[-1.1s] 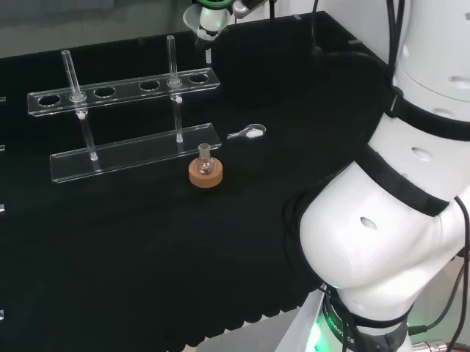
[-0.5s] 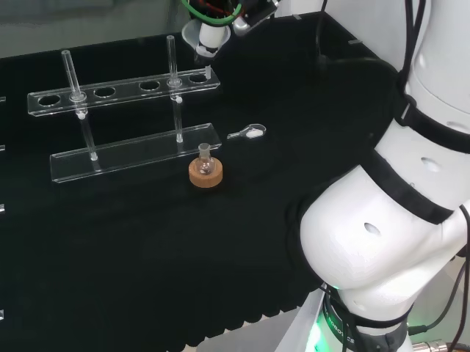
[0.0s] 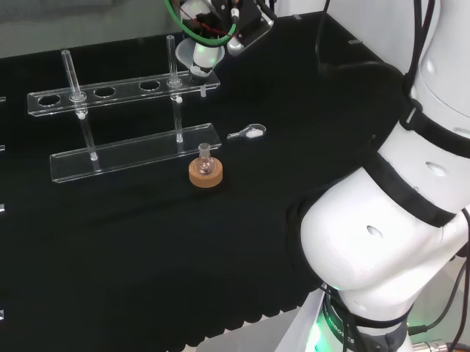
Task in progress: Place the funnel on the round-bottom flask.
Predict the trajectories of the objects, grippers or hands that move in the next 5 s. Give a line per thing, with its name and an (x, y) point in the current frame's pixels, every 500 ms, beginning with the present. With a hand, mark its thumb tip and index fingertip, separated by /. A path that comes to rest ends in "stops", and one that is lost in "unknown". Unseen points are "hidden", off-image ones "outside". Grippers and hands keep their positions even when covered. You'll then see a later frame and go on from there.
translucent plastic funnel: (201, 65) (200, 81) (201, 97) (204, 109) (204, 116) (201, 119) (201, 121) (202, 125) (202, 128) stops
five-fingered robot hand: (198, 81)/(203, 76) (197, 96)/(202, 90) (196, 111)/(202, 105) (201, 124)/(205, 118) (201, 130)/(205, 124) (198, 132)/(203, 126) (197, 134)/(203, 129) (198, 138)/(203, 132) (199, 142)/(204, 135) (200, 145)/(205, 139) (201, 146)/(205, 139)

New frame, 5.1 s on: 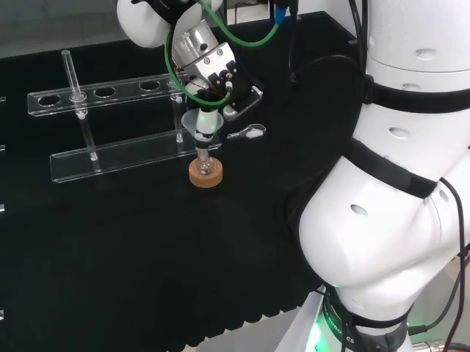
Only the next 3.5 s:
five-fingered robot hand: (201, 146)/(205, 139) (206, 148)/(209, 141) (205, 149)/(208, 142) (203, 149)/(206, 142) (201, 149)/(206, 142) (198, 148)/(207, 139) (192, 141)/(207, 120) (198, 130)/(198, 85)

